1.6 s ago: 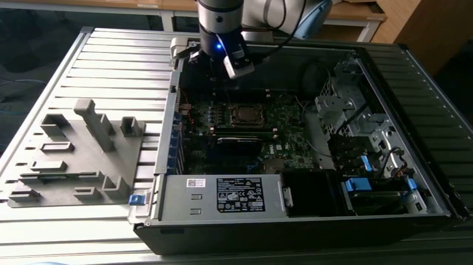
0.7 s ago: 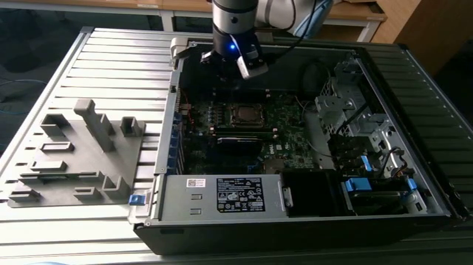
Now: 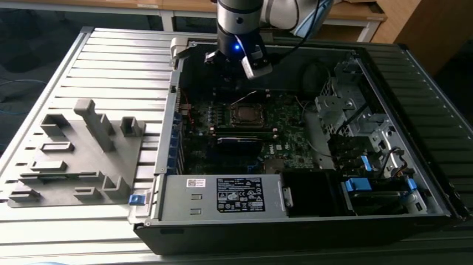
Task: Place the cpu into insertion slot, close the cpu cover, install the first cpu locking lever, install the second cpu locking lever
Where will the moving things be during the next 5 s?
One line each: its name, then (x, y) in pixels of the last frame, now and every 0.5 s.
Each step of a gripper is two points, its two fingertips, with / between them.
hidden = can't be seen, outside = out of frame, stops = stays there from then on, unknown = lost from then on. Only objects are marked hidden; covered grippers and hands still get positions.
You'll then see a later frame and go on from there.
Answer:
gripper: (234, 89)/(234, 89) (234, 89)/(234, 89) (234, 89)/(234, 89) (236, 89)/(236, 89) (237, 89)/(237, 89) (238, 89)/(237, 89) (238, 89)/(238, 89) (239, 89)/(238, 89) (241, 89)/(240, 89) stops

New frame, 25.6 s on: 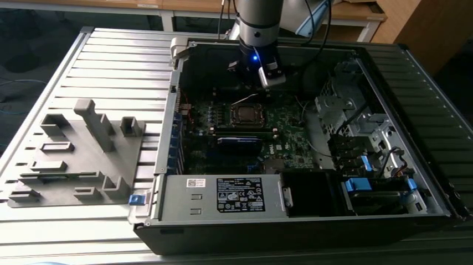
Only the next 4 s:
gripper: (254, 95)/(254, 95) (254, 95)/(254, 95) (254, 95)/(254, 95) (255, 93)/(255, 93) (255, 91)/(255, 91) stops

